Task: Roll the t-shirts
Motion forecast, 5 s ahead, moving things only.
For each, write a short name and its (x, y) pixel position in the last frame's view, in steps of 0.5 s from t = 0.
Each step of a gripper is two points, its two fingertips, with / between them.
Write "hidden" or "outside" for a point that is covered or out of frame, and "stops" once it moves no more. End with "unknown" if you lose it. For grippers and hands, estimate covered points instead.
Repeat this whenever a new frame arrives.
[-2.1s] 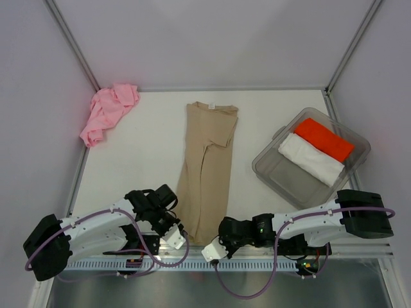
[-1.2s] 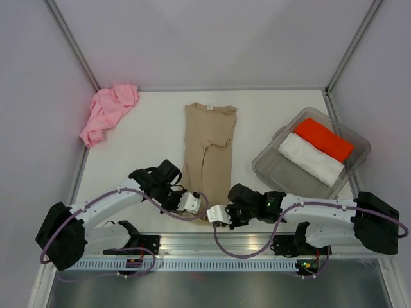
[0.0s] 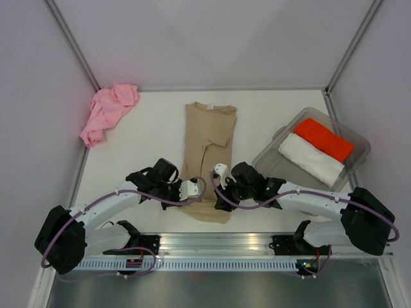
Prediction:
robot's left gripper: (181, 205)/(181, 205) (178, 210)/(178, 210) (175, 216)/(175, 216) (172, 220)/(172, 220) (176, 201)/(176, 201) (179, 191)/(179, 191) (175, 187)/(175, 187) (173, 184)/(173, 184) (169, 179)/(173, 186) (174, 189)/(176, 203) (173, 191)/(172, 205)
robot's right gripper: (215, 207)/(217, 203) (220, 210)/(225, 207) (214, 213)/(214, 213) (218, 221)/(218, 221) (224, 212)/(224, 212) (224, 212)/(224, 212) (220, 206)/(220, 206) (218, 200)/(218, 200) (220, 198)/(224, 197) (208, 221)/(210, 214) (210, 218)/(211, 209)

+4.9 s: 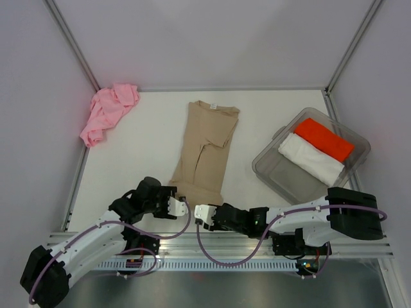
tan t-shirt: (205, 155) (205, 155) (198, 163) (198, 167) (198, 169) (197, 169) (197, 169) (197, 170) (197, 168) (199, 162) (199, 162)
robot's left gripper: (171, 192)/(171, 208) (173, 199)/(173, 199) (169, 214)/(169, 214) (168, 218)/(168, 218) (175, 199)/(175, 199) (171, 185)/(173, 189) (165, 192)/(168, 197) (171, 189)/(173, 193) (171, 189)/(171, 189) (169, 191)/(170, 198) (174, 179)/(177, 190)
robot's right gripper: (210, 220)/(211, 211) (212, 214)/(212, 212) (210, 223)/(210, 223) (214, 221)/(214, 221) (216, 210)/(216, 210) (217, 200)/(222, 197) (216, 208)/(224, 204) (212, 209)/(213, 209) (213, 204)/(213, 204) (221, 192)/(221, 192) (219, 194)/(221, 193)

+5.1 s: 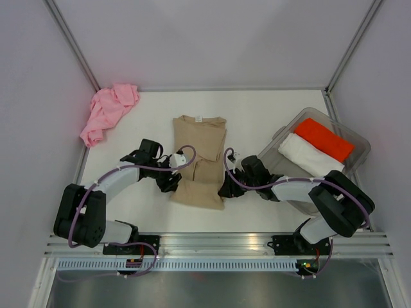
robot's left gripper: (175, 177)/(178, 188) (180, 186)/(180, 186) (174, 187)/(174, 187) (173, 188)/(173, 188) (173, 188)/(173, 188) (173, 188)/(173, 188) (172, 189)/(172, 189) (169, 188)/(169, 188) (167, 185)/(169, 189) (158, 179)/(159, 180) (171, 192)/(171, 193)
robot's right gripper: (218, 194)/(222, 193) (217, 194)/(220, 193) (219, 188)/(225, 186) (212, 202)/(218, 201) (210, 203)/(217, 201) (206, 203)/(213, 201) (210, 201)/(210, 201) (214, 199)/(214, 199) (216, 197)/(219, 196) (218, 189)/(218, 189) (212, 191)/(212, 191)

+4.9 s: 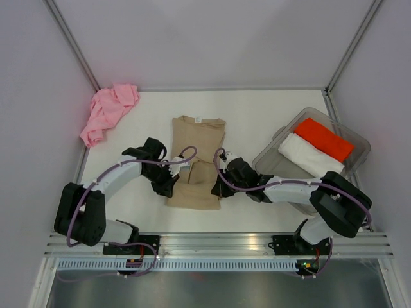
tan t-shirt: (196, 162) (196, 162) (196, 162) (196, 162) (196, 162) (196, 162) (196, 162) (196, 161) (197, 160) (190, 171) (191, 175)
robot's left gripper: (171, 195)/(171, 195) (168, 192)/(168, 192) (175, 181)/(176, 185) (172, 190)/(174, 193) (180, 183)/(181, 195) (174, 197)/(174, 213) (172, 192)/(172, 209) (173, 196)/(171, 211) (170, 202)/(170, 202) (166, 220)/(166, 220) (161, 207)/(161, 207)
robot's right gripper: (212, 192)/(212, 192) (214, 189)/(214, 189) (213, 187)/(213, 187) (214, 189)/(214, 189) (210, 187)/(211, 186) (219, 184)/(223, 177) (215, 213)/(216, 202) (216, 208)/(216, 200) (219, 203)/(219, 203) (212, 218)/(212, 218) (208, 221)/(208, 221)

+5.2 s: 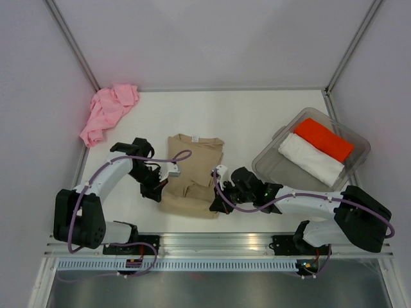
robot's left gripper: (161, 201)/(161, 201) (162, 190)/(162, 190) (162, 188)/(162, 188) (163, 185)/(163, 185) (157, 179)/(158, 180) (167, 174)/(167, 192) (168, 189)/(164, 206) (165, 194)/(165, 195) (163, 190)/(163, 190) (162, 195)/(162, 195) (162, 196)/(162, 196)
robot's right gripper: (210, 209)/(210, 209) (213, 199)/(213, 199) (210, 193)/(216, 190) (212, 197)/(212, 197) (214, 194)/(214, 194) (214, 193)/(214, 193) (214, 193)/(214, 193) (214, 192)/(216, 192) (208, 193)/(210, 188) (207, 219)/(208, 209) (204, 212)/(206, 203)

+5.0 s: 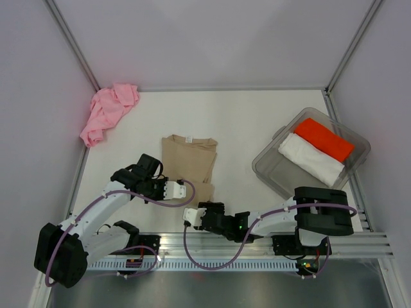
tan t-shirt: (188, 170) (183, 177) (186, 188) (185, 187) (184, 186) (184, 186) (182, 188) (182, 193) (181, 187) (180, 181) (183, 178)
robot's left gripper: (162, 196)/(162, 196) (159, 205)/(159, 205) (155, 210)/(155, 210) (157, 202)/(157, 202) (156, 201)/(156, 201) (156, 198)/(156, 202) (159, 206)/(159, 207) (159, 203)/(159, 203) (156, 189)/(159, 195) (157, 183)/(159, 187) (154, 167)/(156, 170)
robot's right gripper: (204, 213)/(207, 202) (205, 211)/(205, 211) (205, 221)/(205, 221) (210, 205)/(211, 202) (206, 210)/(210, 199) (198, 206)/(201, 202) (195, 213)/(195, 213) (197, 210)/(197, 210) (195, 205)/(197, 204) (197, 200)/(197, 200) (198, 197)/(198, 197)

